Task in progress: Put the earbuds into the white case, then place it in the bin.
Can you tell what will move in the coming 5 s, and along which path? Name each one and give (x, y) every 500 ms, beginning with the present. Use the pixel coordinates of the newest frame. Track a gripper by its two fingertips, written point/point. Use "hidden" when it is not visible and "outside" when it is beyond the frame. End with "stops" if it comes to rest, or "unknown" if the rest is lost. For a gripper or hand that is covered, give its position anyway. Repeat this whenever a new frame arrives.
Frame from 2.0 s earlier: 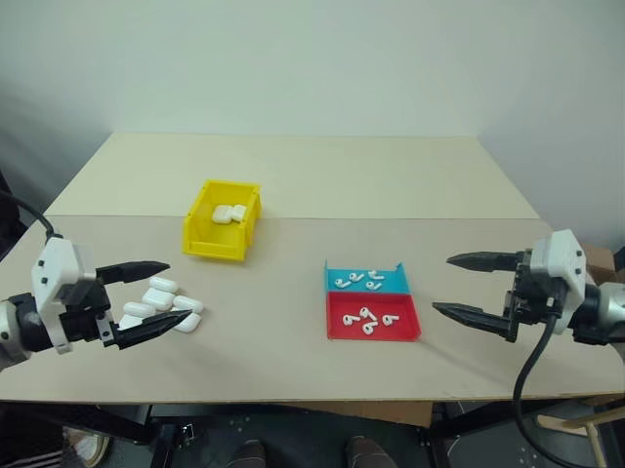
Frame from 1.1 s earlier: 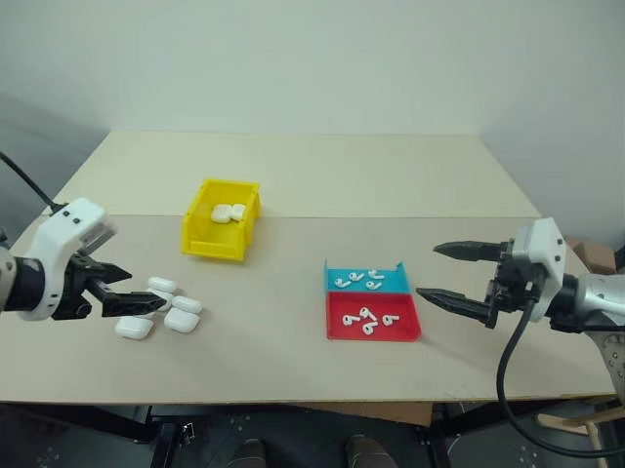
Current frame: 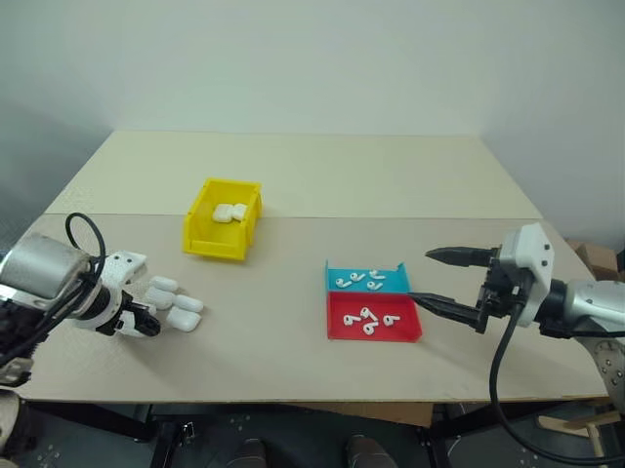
white earbud case: (136, 321) (139, 322) (176, 263) (279, 245) (297, 275) (298, 278) (296, 266) (306, 254) (314, 245) stops
white earbud: (390, 320) (390, 320) (390, 320) (390, 320) (390, 320) (388, 307) (372, 247) (345, 232) (322, 223) (323, 229) (325, 236)
left gripper: (134, 311)/(158, 331) (136, 312)/(157, 331) (175, 256)/(198, 279) (282, 234)/(297, 270) (307, 256)/(311, 308) (306, 261)/(313, 311) (304, 253)/(313, 298) (313, 243)/(322, 286) (320, 236)/(329, 277) (322, 239)/(331, 280) (322, 234)/(332, 274)
right gripper: (425, 254)/(406, 293) (423, 254)/(404, 295) (416, 262)/(400, 301) (391, 288)/(387, 321) (393, 308)/(390, 329) (389, 302)/(386, 313) (373, 242)/(365, 254) (346, 227)/(337, 237) (324, 217)/(313, 225) (322, 221)/(313, 234) (351, 194)/(331, 224)

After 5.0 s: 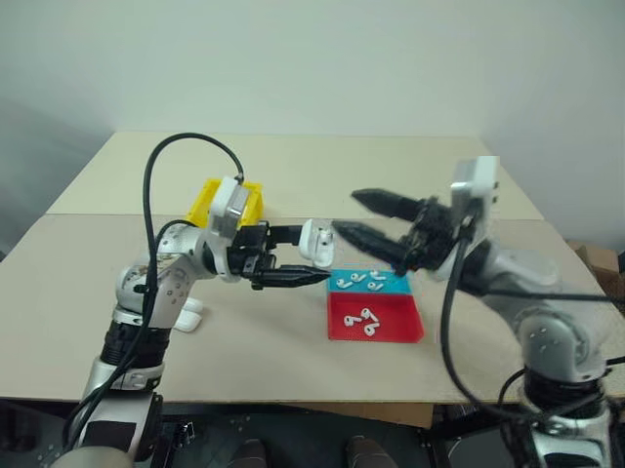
white earbud case: (316, 244) (297, 240) (290, 241) (289, 241) (289, 241) (288, 230) (304, 225) (307, 225) (307, 225) (317, 224) (309, 202)
white earbud: (325, 236) (306, 234) (298, 232) (297, 232) (297, 232) (296, 222) (311, 217) (313, 217) (313, 217) (325, 216) hidden
white earbud: (375, 275) (375, 275) (375, 275) (375, 275) (369, 274) (379, 214) (328, 208) (313, 221) (313, 234) (325, 232) hidden
left gripper: (322, 234)/(332, 274) (304, 230)/(314, 271) (297, 230)/(308, 271) (296, 230)/(308, 271) (296, 230)/(308, 271) (294, 222)/(307, 258) (309, 217)/(321, 254) (312, 217)/(322, 253) (312, 217)/(322, 253) (322, 216)/(334, 251) (308, 194)/(325, 222)
right gripper: (351, 194)/(331, 224) (368, 236)/(364, 260) (372, 261)/(371, 279) (369, 266)/(368, 283) (368, 270)/(366, 278) (379, 211)/(373, 221) (330, 206)/(320, 216) (316, 217)/(307, 228) (310, 220)/(295, 254) (345, 216)/(338, 238) (350, 198)/(345, 212)

